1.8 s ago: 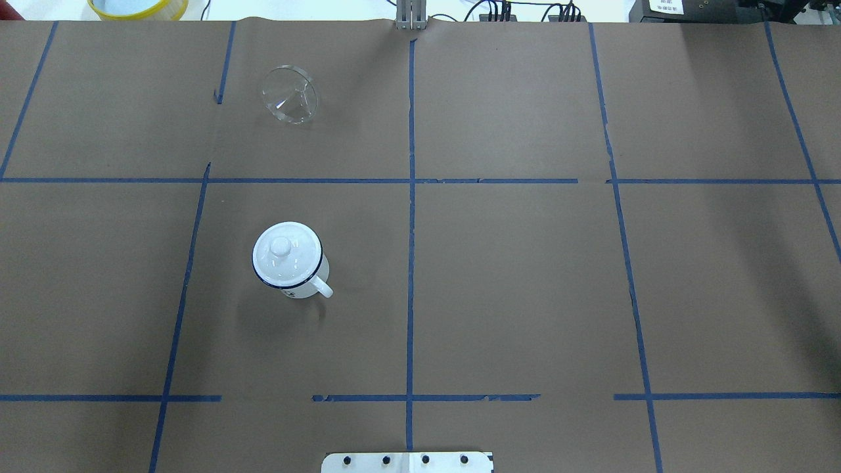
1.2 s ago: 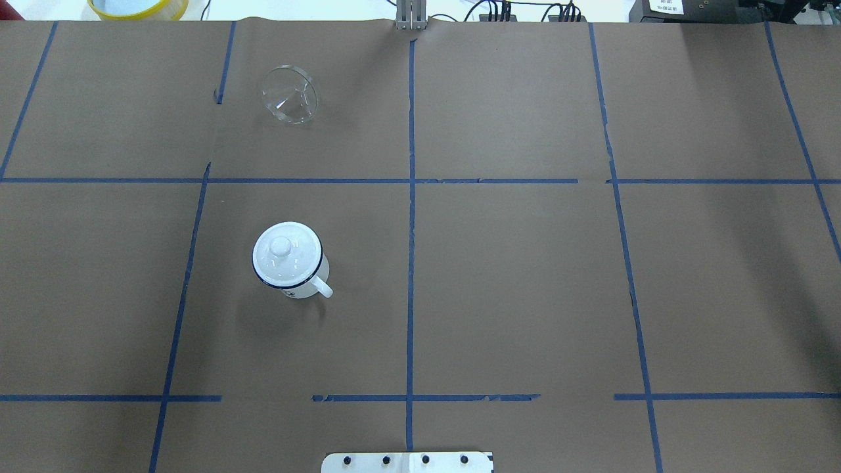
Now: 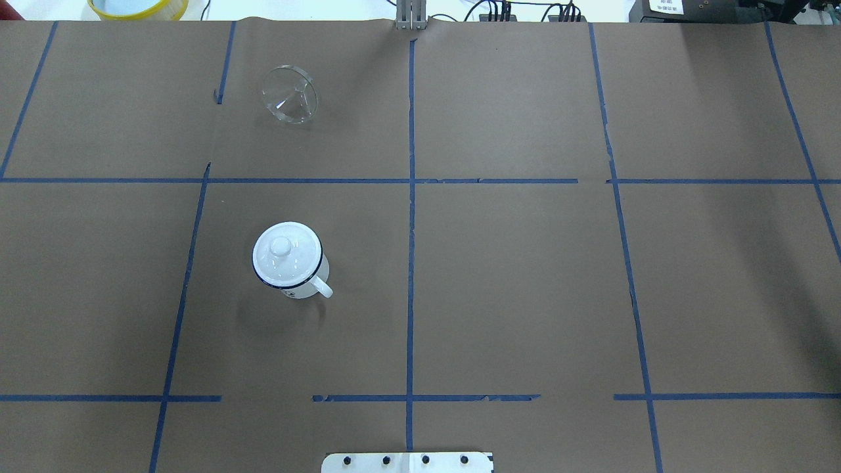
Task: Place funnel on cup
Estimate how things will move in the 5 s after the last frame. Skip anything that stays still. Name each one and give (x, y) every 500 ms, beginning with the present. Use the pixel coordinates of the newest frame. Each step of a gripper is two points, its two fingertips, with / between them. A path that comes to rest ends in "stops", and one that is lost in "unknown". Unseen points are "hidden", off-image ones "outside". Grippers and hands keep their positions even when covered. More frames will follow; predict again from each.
white mug lid with knob: (286, 254) (286, 254) (286, 254) (286, 254) (286, 254) (286, 254) (285, 256) (259, 244) (188, 263) (209, 279) (216, 289)
robot's left gripper: outside (31, 149)/(87, 148) (208, 202)/(264, 191) (253, 234)/(308, 224) (257, 243)/(311, 233) (263, 250)/(312, 241) (271, 252)/(292, 248) (239, 237)/(263, 234) (168, 259)/(191, 259) (193, 275)/(213, 274) (200, 286)/(219, 284)

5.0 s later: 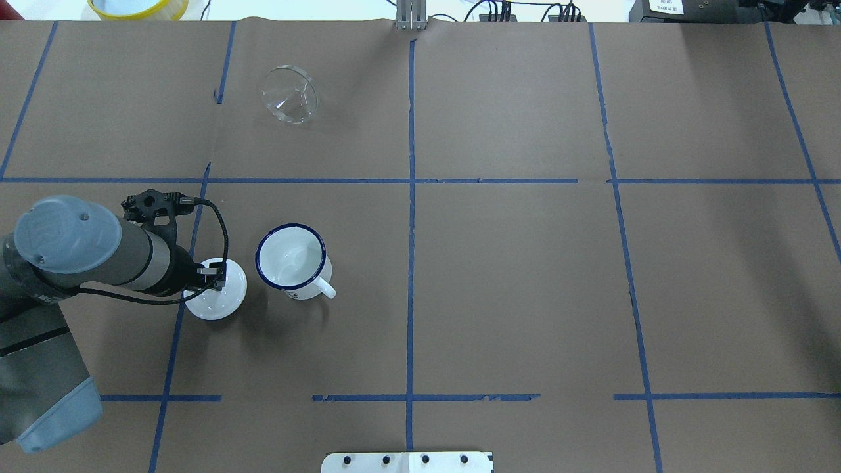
robot's left gripper: (200, 286)/(219, 284) (204, 287)/(223, 285) (196, 283)/(235, 281) (168, 221)/(220, 208) (210, 134)/(242, 97) (268, 85)/(281, 38) (282, 95)/(293, 51) (290, 84)/(294, 67) (293, 58)/(294, 55) (300, 34)/(300, 33) (281, 65)/(286, 40)

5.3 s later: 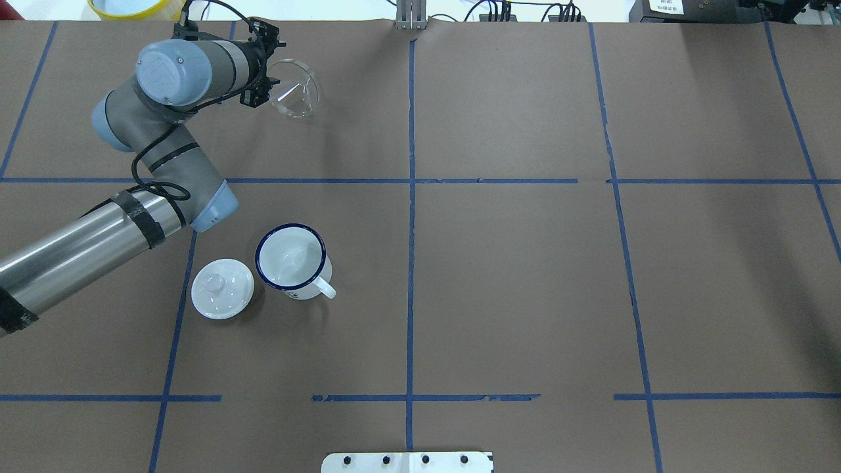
clear glass funnel: (292, 88) (292, 88) (294, 88) (297, 78) (285, 95) (265, 126) (243, 171) (278, 237) (290, 250) stops
robot's left gripper: (276, 79)/(281, 45) (280, 77)/(284, 51) (287, 71)/(290, 52) (295, 54)/(296, 52) (319, 42)/(320, 40) (289, 98)/(291, 96) (272, 177)/(275, 176) (307, 220)/(309, 219) (321, 236)/(324, 235) (307, 243)/(332, 231) (243, 224)/(299, 210)

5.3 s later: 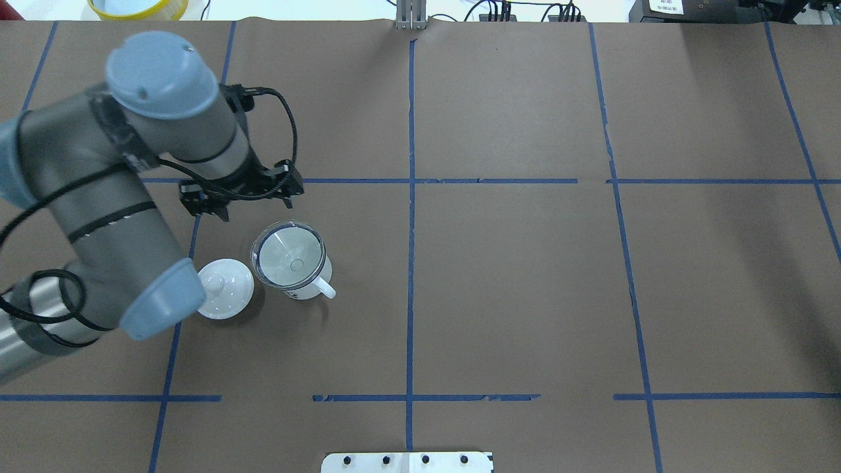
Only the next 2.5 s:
robot's left gripper: (159, 179)/(217, 177) outside outside outside outside outside

